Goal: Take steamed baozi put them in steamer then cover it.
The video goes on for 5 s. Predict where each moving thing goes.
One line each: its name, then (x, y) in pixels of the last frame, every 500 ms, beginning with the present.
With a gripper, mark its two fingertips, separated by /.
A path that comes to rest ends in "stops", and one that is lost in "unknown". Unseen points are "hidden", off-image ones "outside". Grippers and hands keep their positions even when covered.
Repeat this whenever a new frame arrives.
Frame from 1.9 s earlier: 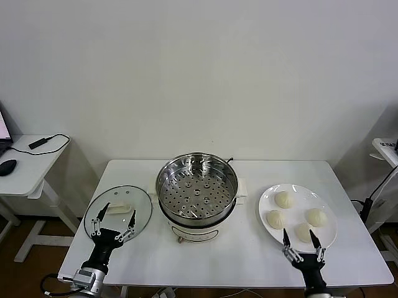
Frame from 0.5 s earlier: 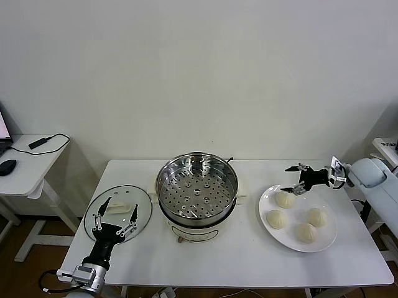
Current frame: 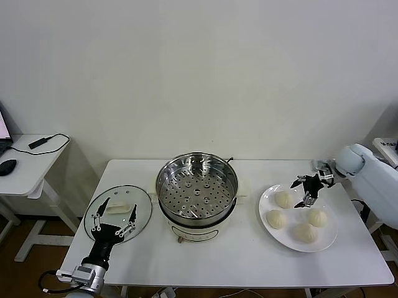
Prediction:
white steamed baozi: (285, 199) (285, 199) (283, 199) (278, 192) (262, 160) (221, 154) (203, 167) (198, 173) stops
robot's right gripper: (293, 188)/(297, 208) (289, 187)/(293, 206) (286, 189)/(290, 207) (283, 185)/(288, 200) (248, 143)/(259, 156) (206, 149)/(223, 156) (194, 166)/(211, 170) (189, 169)/(209, 174) (204, 158)/(224, 169) (263, 165)/(276, 186) (280, 197)/(288, 218)

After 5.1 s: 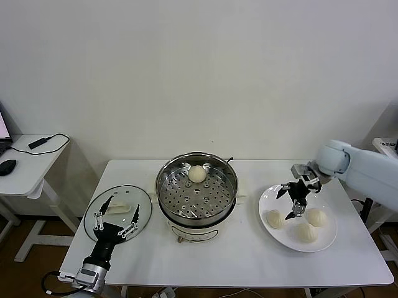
white steamed baozi: (276, 219) (276, 219) (275, 218) (270, 196) (239, 166) (201, 174) (181, 189) (179, 192) stops
robot's left gripper: (111, 194)/(139, 203) (109, 195)/(137, 203) (103, 193)/(132, 200) (104, 189)/(133, 197) (109, 189)/(137, 197) (110, 189)/(139, 197) (110, 191)/(139, 198) (109, 191)/(137, 198) (111, 190)/(139, 197) stops
robot's right gripper: (280, 200)/(288, 221) (277, 207)/(283, 228) (275, 209)/(280, 226) (272, 186)/(278, 201) (232, 153)/(240, 168) (195, 168)/(201, 183) (179, 183)/(184, 198) (174, 180)/(181, 200) (203, 160)/(212, 182) (283, 174)/(295, 197) (307, 210)/(319, 234)

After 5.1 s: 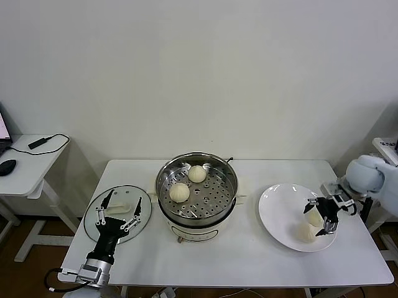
white steamed baozi: (306, 232) (300, 220) (294, 207) (287, 195) (242, 183) (214, 188) (205, 200) (204, 206) stops
robot's left gripper: (112, 188)/(140, 196) (109, 188)/(138, 195) (107, 188)/(136, 195) (107, 186)/(136, 193) (109, 185)/(138, 192) (105, 184)/(135, 191) (104, 184)/(134, 191) (103, 185)/(133, 191) (103, 185)/(133, 191) (104, 184)/(134, 190) (106, 182)/(136, 189)
robot's right gripper: (307, 214)/(319, 238) (305, 220)/(315, 243) (302, 220)/(309, 236) (277, 180)/(288, 196) (226, 171)/(244, 179) (202, 188)/(221, 188) (196, 201)/(214, 199) (196, 208)/(215, 205) (192, 203)/(217, 200) (226, 158)/(248, 171) (303, 170)/(315, 192)

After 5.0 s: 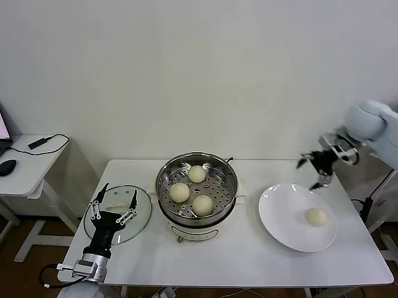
white steamed baozi: (317, 217) (317, 217) (317, 217) (316, 216) (307, 202) (266, 166) (229, 165) (217, 177) (218, 184) (221, 185) (222, 188)
robot's right gripper: (303, 170)/(315, 192) (320, 194)/(327, 216) (318, 204)/(324, 225) (318, 208)/(322, 225) (312, 191)/(316, 207) (267, 153)/(273, 168) (227, 158)/(233, 173) (217, 170)/(224, 184) (218, 176)/(225, 189) (220, 174)/(228, 191) (207, 169)/(215, 190)

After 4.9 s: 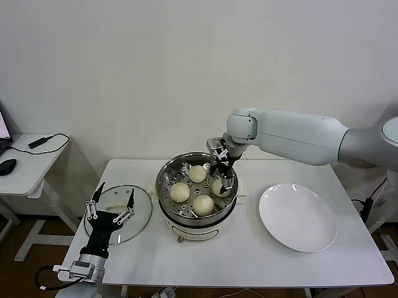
glass lid with cream handle: (118, 214) (118, 214) (118, 214) (118, 214) (118, 214) (118, 214) (118, 214) (118, 214) (115, 213) (107, 204) (110, 173)
robot's left gripper: (102, 182)/(133, 188) (103, 175)/(134, 183) (113, 177)/(138, 189) (121, 197)/(132, 213) (117, 199)/(122, 213) (115, 193)/(119, 207) (115, 188)/(120, 202) (116, 188)/(120, 199) (117, 193)/(118, 196) (105, 184)/(106, 186) (99, 147)/(101, 150)
robot's right gripper: (213, 172)/(222, 192) (178, 129)/(175, 154) (237, 97)/(214, 112) (294, 134)/(267, 138) (309, 166)/(282, 167) (314, 178)/(288, 178) (315, 182)/(288, 182) (317, 182)/(290, 182) (317, 180)/(289, 180) (312, 179)/(285, 179) (315, 175)/(288, 174)

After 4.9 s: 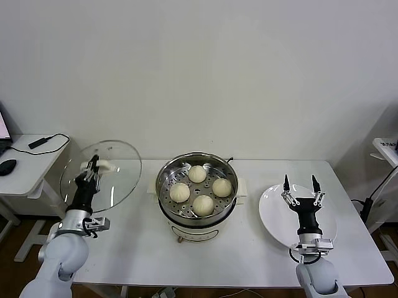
glass lid with cream handle: (101, 176) (149, 162) (181, 173) (199, 181) (198, 182) (196, 183) stops
robot's left gripper: (96, 154)/(97, 156) (138, 135)/(140, 138) (185, 144)/(186, 146) (200, 153)/(201, 155) (202, 154)/(202, 157) (199, 157)/(199, 159) (197, 158)/(197, 160) (198, 159)/(198, 161) (198, 159)/(198, 162) (198, 160)/(198, 162) (195, 156)/(197, 168)

